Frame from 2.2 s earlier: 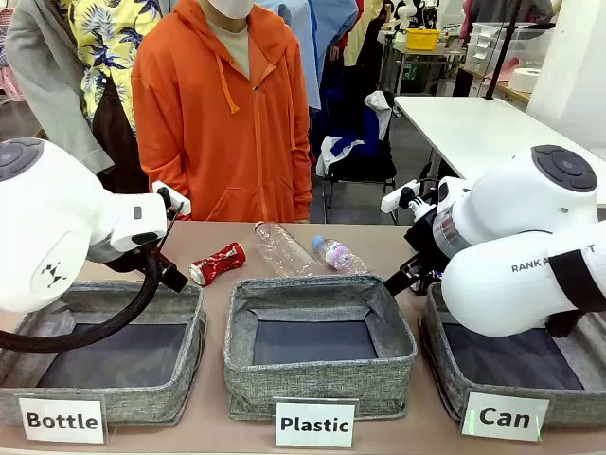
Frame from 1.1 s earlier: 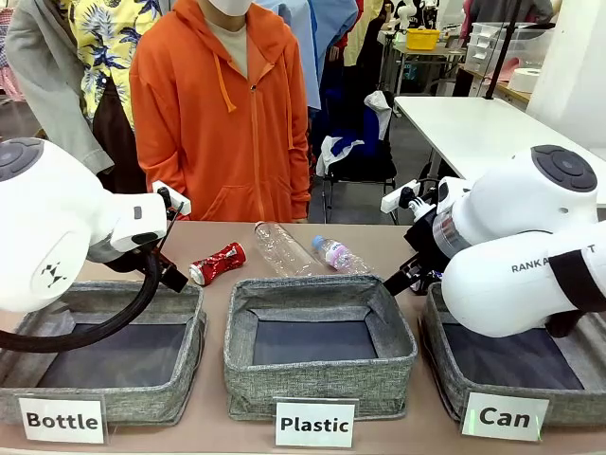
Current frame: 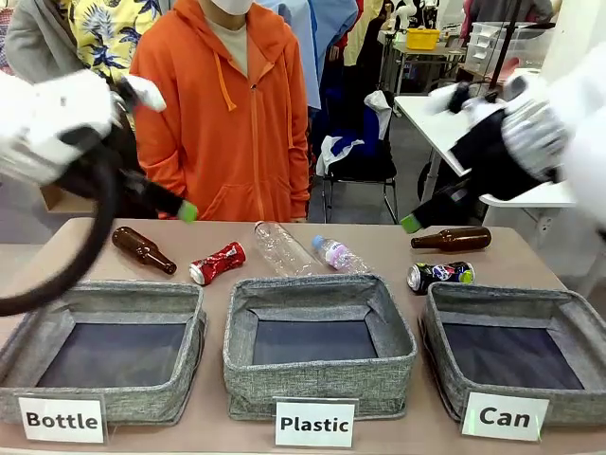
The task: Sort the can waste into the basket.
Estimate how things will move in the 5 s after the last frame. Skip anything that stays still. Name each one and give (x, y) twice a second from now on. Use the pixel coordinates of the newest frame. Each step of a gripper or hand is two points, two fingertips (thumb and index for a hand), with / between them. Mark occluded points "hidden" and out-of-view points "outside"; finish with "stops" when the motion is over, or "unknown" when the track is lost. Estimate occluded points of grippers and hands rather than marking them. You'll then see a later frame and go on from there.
small plastic bottle with blue cap: (341, 258) (341, 258) (341, 258) (341, 258) (341, 258) (341, 258) (336, 260) (318, 286) (294, 332) (293, 335) (293, 337)
hand on the left: outside outside outside outside (306, 191)/(303, 198) (337, 228)/(329, 237) (349, 254)/(336, 268) (327, 273)/(311, 292) (290, 270)/(279, 291) (266, 209)/(265, 225) (248, 160)/(254, 172)
hand on the right: (298, 224)/(303, 229) (299, 224)/(304, 229) (301, 224)/(305, 229) (304, 223)/(309, 229) (309, 222)/(314, 229) outside outside outside (288, 220)/(293, 228) (284, 221)/(290, 228) (282, 222)/(289, 228)
robot's left gripper: (189, 213)/(154, 197) (16, 139)/(18, 152) outside outside outside (132, 203)/(115, 206) (156, 197)/(134, 192) (154, 200)/(146, 194) outside outside (134, 227)/(143, 214)
robot's right gripper: (441, 207)/(408, 224) (562, 188)/(549, 153) outside outside stops

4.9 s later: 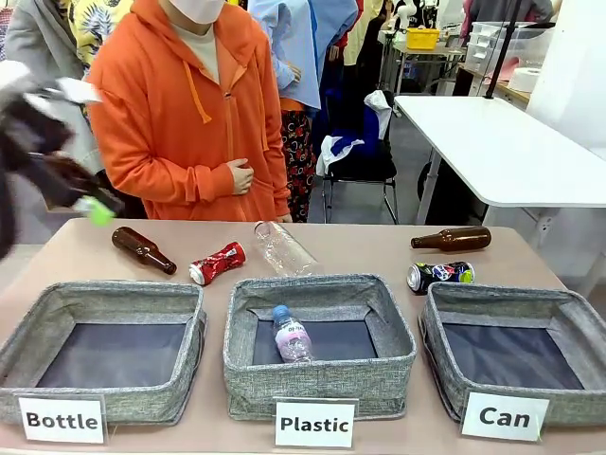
crushed red can: (218, 264) (218, 264) (218, 264) (218, 264) (218, 264) (217, 263) (210, 247) (191, 221) hidden hidden hidden
brown glass bottle: (454, 240) (454, 240) (454, 240) (454, 240) (454, 240) (452, 217) (391, 190) (312, 173) (246, 237) (180, 301) (128, 352)
hand on the left: (247, 160)/(253, 173) (252, 160)/(258, 172) (258, 166)/(266, 177) (278, 165)/(287, 177) (281, 168)/(290, 181) (284, 168)/(293, 181) (289, 171)/(293, 186) (300, 168)/(299, 188) (232, 223)/(225, 242) (164, 277)/(150, 296) (123, 303)/(107, 320)
hand on the right: (281, 222)/(288, 228) (288, 222)/(295, 229) (296, 223)/(305, 229) (425, 221)/(442, 212) (437, 233)/(460, 242) (456, 201)/(456, 231) (402, 176)/(412, 201) (317, 160)/(330, 184) (293, 161)/(297, 186) (268, 162)/(264, 187) (252, 168)/(243, 192)
robot's left gripper: (102, 221)/(115, 209) (176, 237)/(181, 222) (182, 238)/(186, 221) (204, 271)/(209, 251) (224, 262)/(219, 240) (221, 276)/(215, 262) (219, 265)/(217, 258) (197, 229)/(196, 223) (74, 197)/(81, 191) outside outside

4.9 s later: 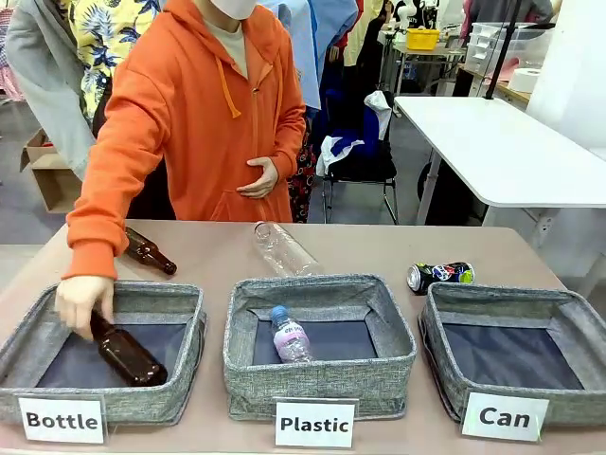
crushed red can: hidden hidden (40, 191) (224, 223) (407, 254) (472, 284) (456, 315) (513, 344) (547, 362) stops
brown glass bottle: (128, 352) (131, 351) (134, 351) (134, 351) (134, 351) (134, 351) (134, 351) (134, 351) (134, 351) (138, 350) (144, 347)
brown glass bottle: (143, 250) (143, 250) (143, 250) (143, 250) (143, 250) (143, 250) (143, 250) (130, 232) (107, 258) (85, 322) (87, 347)
hand on the left: (110, 321)/(91, 339) (177, 227)/(171, 242) (243, 133)/(251, 145) (243, 137)/(250, 149) (242, 141)/(249, 152) (208, 178)/(205, 189) (151, 238)/(133, 247) (138, 221)/(114, 237) (119, 240)/(85, 261) (103, 290)/(63, 310) (106, 301)/(78, 320)
hand on the right: (248, 162)/(238, 189) (265, 191)/(262, 208) (282, 220)/(286, 227) outside outside outside outside outside outside (296, 222)/(302, 228) outside
robot's left gripper: outside outside (68, 204)/(77, 198) (320, 198)/(320, 194) (453, 259)/(451, 253) (511, 304)/(506, 294) (481, 301)/(470, 273) (487, 297)/(475, 270) (455, 279)/(439, 257) (358, 249)/(339, 241) (356, 252)/(338, 245)

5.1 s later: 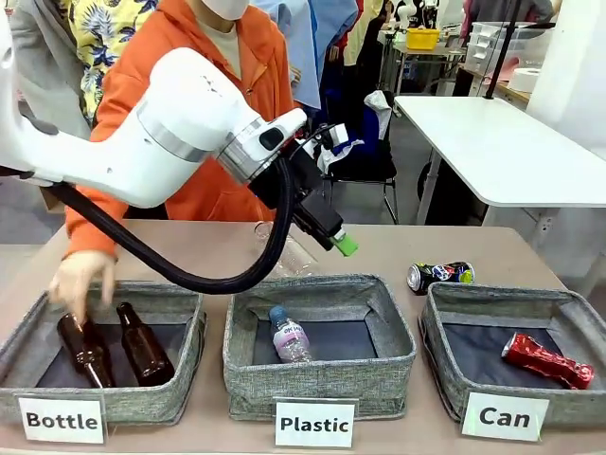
small plastic bottle with blue cap: (290, 338) (290, 338) (290, 338) (290, 338) (290, 338) (290, 338) (290, 338) (283, 340) (277, 342) stops
large clear plastic bottle: (287, 253) (287, 253) (287, 253) (287, 253) (287, 253) (287, 253) (292, 232) (305, 270) (318, 307) (324, 322) (324, 322)
brown glass bottle: (87, 352) (96, 349) stops
hand on the left: (107, 303)/(80, 322) (228, 187)/(232, 199) (247, 168)/(252, 177) (251, 170)/(256, 179) (266, 185)/(270, 194) (288, 224)/(282, 239) (282, 202)/(276, 222) (292, 216)/(289, 237) (303, 231)/(303, 252) (280, 198)/(285, 212) (255, 173)/(261, 183)
hand on the right: outside outside (284, 220)/(290, 227) (288, 220)/(295, 227) (292, 221)/(298, 228) (302, 222)/(308, 228) (303, 224)/(309, 229) (299, 223)/(305, 229) (296, 221)/(302, 228) (291, 223)/(297, 229) (288, 223)/(293, 229)
robot's left gripper: (352, 252)/(335, 246) (272, 215)/(266, 225) (100, 153)/(118, 184) (7, 173)/(32, 197) stops
robot's right gripper: outside outside (545, 244)/(554, 189) (516, 250)/(527, 190) (518, 253)/(533, 190) (519, 253)/(534, 190) (519, 253)/(534, 190) (479, 259)/(459, 214) (529, 247)/(490, 216) outside/(574, 229) (502, 242)/(458, 227)

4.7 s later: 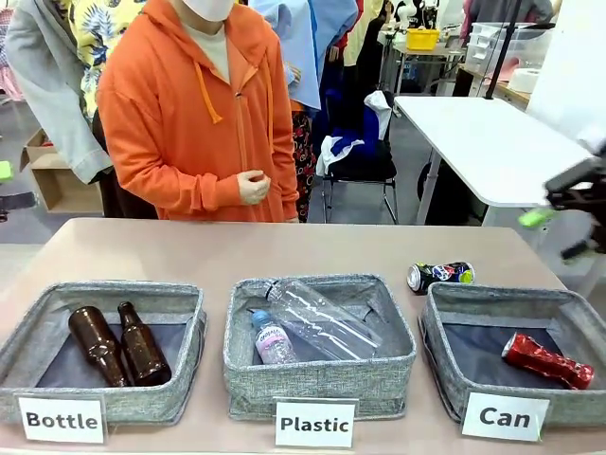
hand on the left: (262, 173)/(270, 181) (251, 173)/(256, 184) (251, 176)/(256, 187) (260, 180)/(263, 190) (268, 182)/(270, 192) (270, 183)/(272, 192) stops
robot's right gripper: (567, 261)/(529, 225) (485, 242)/(440, 237) (473, 244)/(432, 244) (454, 242)/(445, 256) (451, 244)/(454, 261) (452, 251)/(468, 270) (441, 262)/(462, 280) (431, 277)/(450, 294) (432, 288)/(443, 299) (435, 291)/(439, 296) (438, 291)/(438, 291)

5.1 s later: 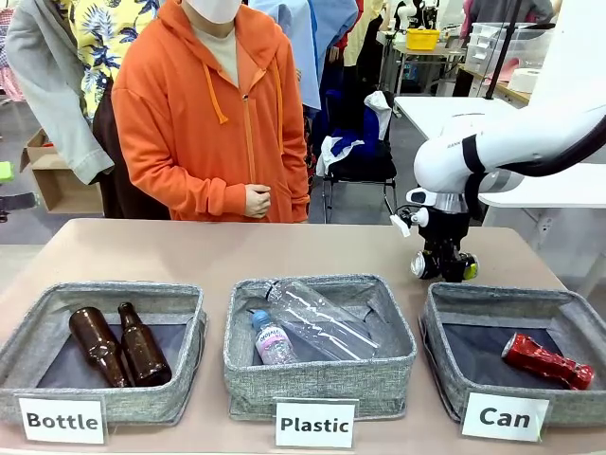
crushed red can: (547, 362) (547, 362) (547, 362) (547, 362) (547, 362) (545, 351) stops
black Pepsi can: (445, 265) (486, 240) (545, 289) (548, 298) (541, 298) (505, 355) (497, 369) stops
robot's right gripper: (439, 288)/(439, 288) (480, 255)/(480, 255) (542, 338)/(542, 338) (535, 329)/(540, 339) (522, 306)/(531, 326) (520, 299)/(517, 324) (493, 271)/(475, 269) (444, 210)/(457, 183) (442, 216)/(462, 187) (445, 214)/(467, 185) (445, 214)/(467, 185)

